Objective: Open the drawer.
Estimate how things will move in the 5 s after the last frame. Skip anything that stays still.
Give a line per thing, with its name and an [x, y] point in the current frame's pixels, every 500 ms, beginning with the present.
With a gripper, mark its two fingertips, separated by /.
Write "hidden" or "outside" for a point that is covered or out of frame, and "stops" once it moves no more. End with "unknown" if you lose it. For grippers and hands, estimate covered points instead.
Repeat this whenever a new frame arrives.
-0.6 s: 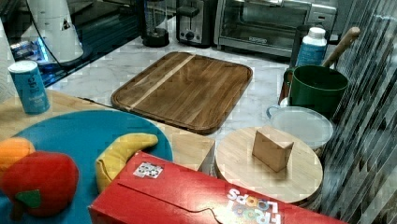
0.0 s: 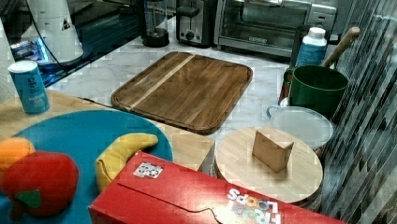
black two-finger gripper: outside outside outside [162, 57]/[181, 42] [145, 77]/[170, 62] [129, 98]/[159, 81] [132, 104]/[160, 87] [139, 106]/[163, 90] [137, 111]/[162, 95] [136, 115]/[162, 101] [135, 119]/[161, 107]

